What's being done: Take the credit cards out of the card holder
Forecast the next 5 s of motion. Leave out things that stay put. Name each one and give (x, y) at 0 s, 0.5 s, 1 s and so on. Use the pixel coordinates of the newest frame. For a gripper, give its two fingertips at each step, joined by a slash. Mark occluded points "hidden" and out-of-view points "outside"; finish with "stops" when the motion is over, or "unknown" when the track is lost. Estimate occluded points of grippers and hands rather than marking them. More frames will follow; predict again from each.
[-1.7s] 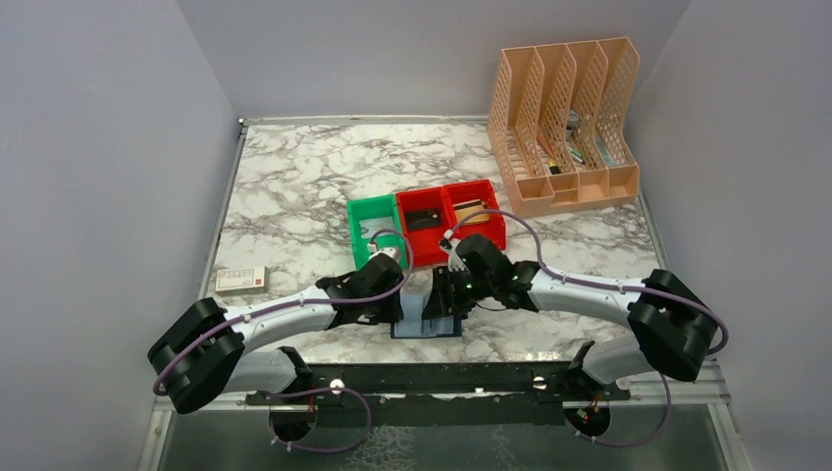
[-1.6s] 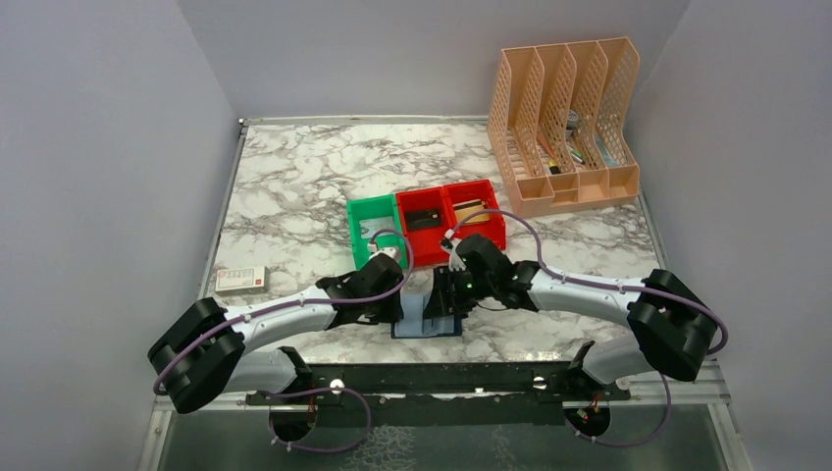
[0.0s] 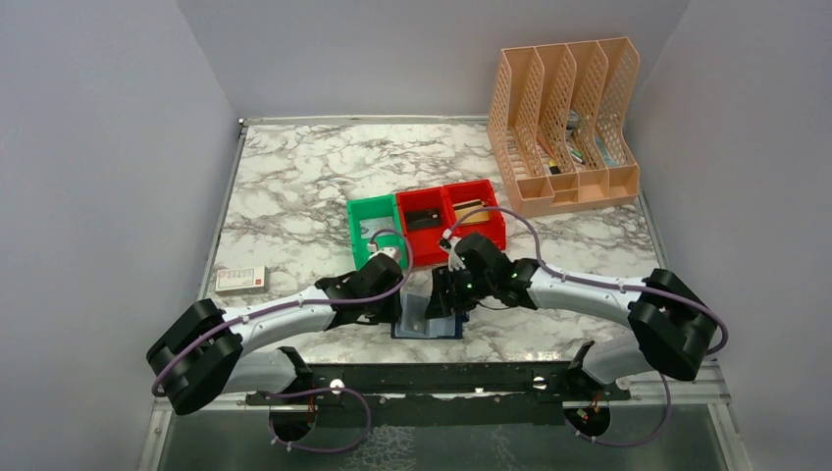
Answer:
blue card holder: (426, 317) (428, 318) (430, 319) (430, 319) (430, 319) (431, 319) (439, 321) stops
robot's left gripper: (399, 314)/(403, 315) (411, 306)/(415, 307) (417, 311)/(421, 312) (417, 312)/(421, 312) (417, 313)/(421, 313) (417, 314)/(421, 315) (417, 314)/(422, 315) (416, 315)/(422, 315) (414, 311)/(429, 313) (424, 316)/(432, 317) (417, 318)/(429, 319)
robot's right gripper: (426, 315)/(439, 312) (420, 312)/(435, 309) (422, 310)/(439, 309) (427, 311)/(437, 311) (427, 305)/(443, 304) (419, 298)/(435, 298) (426, 304)/(439, 304) (434, 307)/(448, 306) (439, 315)/(448, 315) stops

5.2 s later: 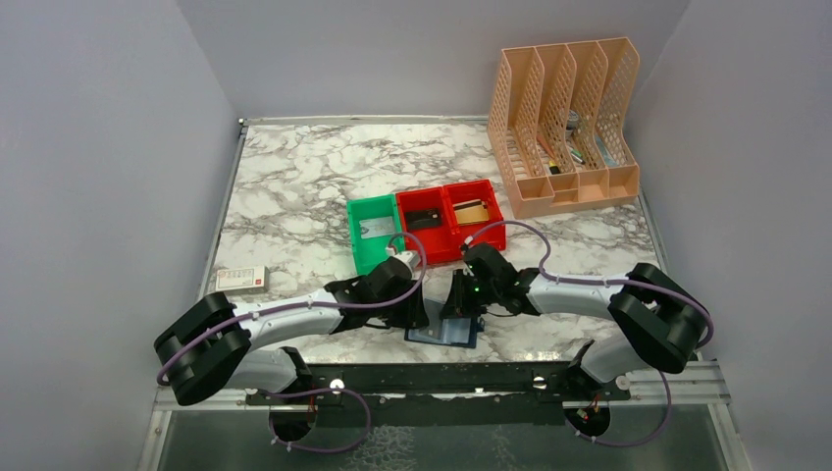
black credit card: hidden hidden hidden (454, 323) (454, 323) (454, 323) (454, 323) (454, 322) (453, 320) (449, 317) (434, 319)
robot's left gripper: (417, 321)/(428, 322) (429, 319)/(435, 320) (444, 317)/(452, 319) (450, 322)/(456, 324) (431, 320)/(441, 323) (420, 313)/(431, 316) (405, 318)/(418, 321) (412, 320)/(421, 322) (412, 320)/(421, 322) (416, 320)/(424, 322) (399, 318)/(410, 319)
robot's right gripper: (442, 314)/(445, 315) (439, 314)/(444, 314) (450, 302)/(462, 303) (462, 300)/(475, 302) (456, 320)/(465, 321) (458, 324)/(467, 325) (458, 324)/(466, 326) (454, 323)/(462, 324) (452, 320)/(460, 321) (446, 317)/(453, 317) (418, 307)/(427, 307)

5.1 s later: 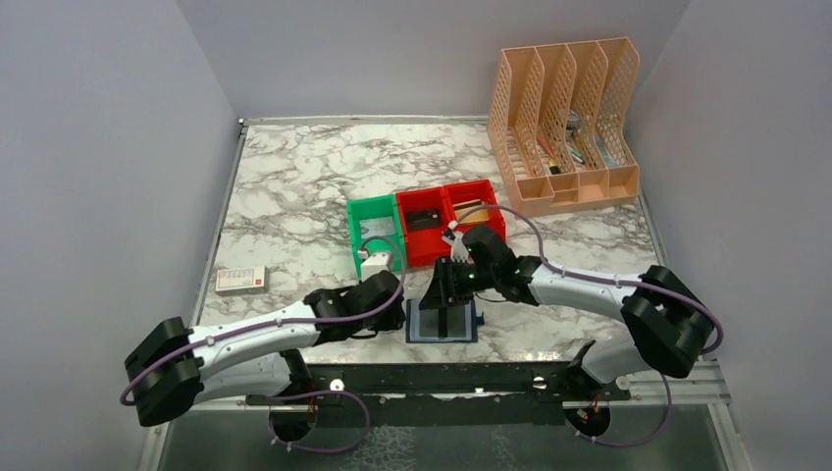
robot's left gripper: (391, 316)/(404, 316) (410, 306)/(425, 307) (419, 318)/(427, 319) (419, 318)/(425, 319) (413, 321)/(417, 322) (412, 322)/(416, 322) (412, 322)/(416, 322) (412, 322)/(416, 322) (412, 317)/(422, 318) (420, 318)/(426, 319) (422, 317)/(427, 318)
robot's right gripper: (421, 306)/(430, 305) (441, 318)/(448, 318) (438, 321)/(445, 321) (440, 318)/(446, 319) (439, 317)/(448, 319) (442, 320)/(445, 321) (450, 321)/(451, 321) (446, 323)/(449, 325) (442, 322)/(446, 323) (443, 322)/(444, 322) (453, 320)/(454, 321)

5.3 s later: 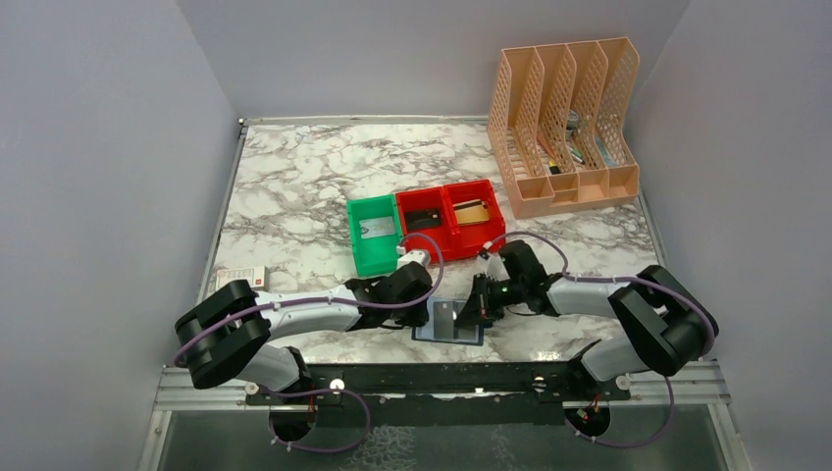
black credit card: (445, 320) (447, 319) (449, 318) (451, 317) (450, 317) (451, 317) (456, 316) (459, 314) (468, 281) (477, 282) (475, 257)
robot's left gripper: (423, 317)/(427, 317) (422, 317)/(427, 317) (416, 313)/(426, 314) (437, 315)/(442, 316) (436, 319)/(439, 319) (436, 319)/(438, 320) (435, 319)/(437, 320) (434, 319)/(436, 319) (419, 310)/(428, 311) (443, 309)/(455, 312) (427, 309)/(437, 311)
robot's right gripper: (456, 322)/(457, 322) (463, 318)/(464, 319) (462, 317)/(463, 318) (462, 319)/(463, 319) (457, 315)/(461, 318) (457, 313)/(458, 314) (459, 315)/(462, 317) (461, 311)/(462, 311) (471, 282)/(472, 282) (479, 283)/(480, 283) (484, 262)/(485, 263)

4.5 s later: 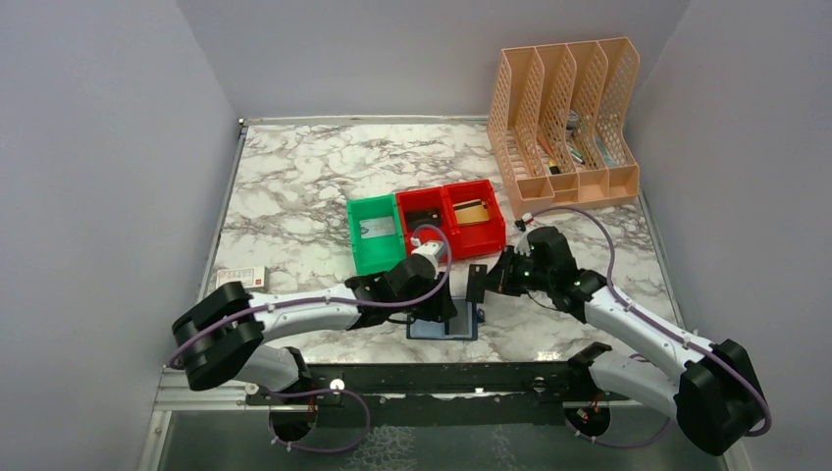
black credit card: (477, 282) (475, 257) (471, 233) (462, 216) (455, 204) hidden hidden hidden hidden hidden hidden
robot's left gripper: (443, 309)/(455, 311) (427, 310)/(437, 312) (377, 277)/(407, 277) (326, 253)/(366, 250) (299, 256)/(339, 248) stops
robot's right gripper: (479, 283)/(480, 283) (484, 263)/(485, 263) (473, 237)/(474, 237) (464, 218)/(465, 218) (454, 208)/(455, 207) (424, 214)/(425, 213) (426, 210)/(427, 208) (423, 213)/(424, 211) stops

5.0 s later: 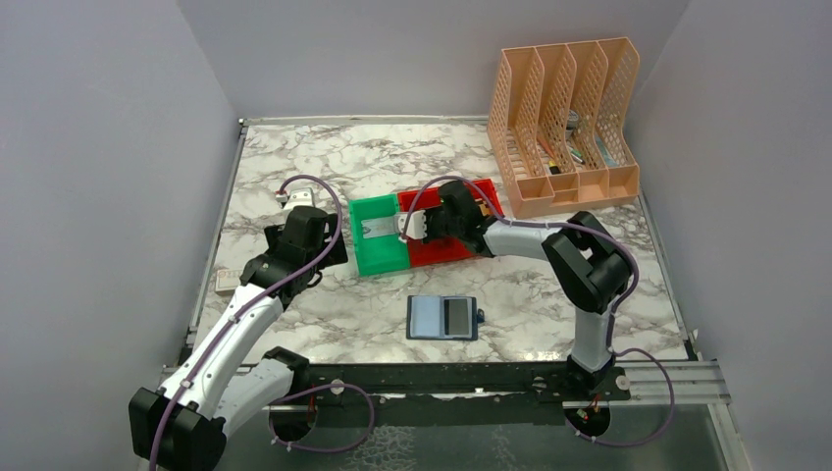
robot's left gripper: (296, 254)/(336, 246) (296, 254)/(336, 247) (297, 254)/(337, 247) (305, 249)/(345, 243) (367, 253)/(395, 250) (417, 290)/(441, 292) (444, 307)/(457, 309) (443, 313)/(454, 314) (447, 314)/(453, 314) (448, 312)/(449, 312) (442, 309)/(442, 309)
robot's right gripper: (422, 216)/(422, 215) (424, 223)/(424, 217) (423, 219)/(423, 213) (438, 205)/(447, 199) (454, 279)/(461, 278) (459, 306)/(465, 306) (467, 314)/(471, 315) stops

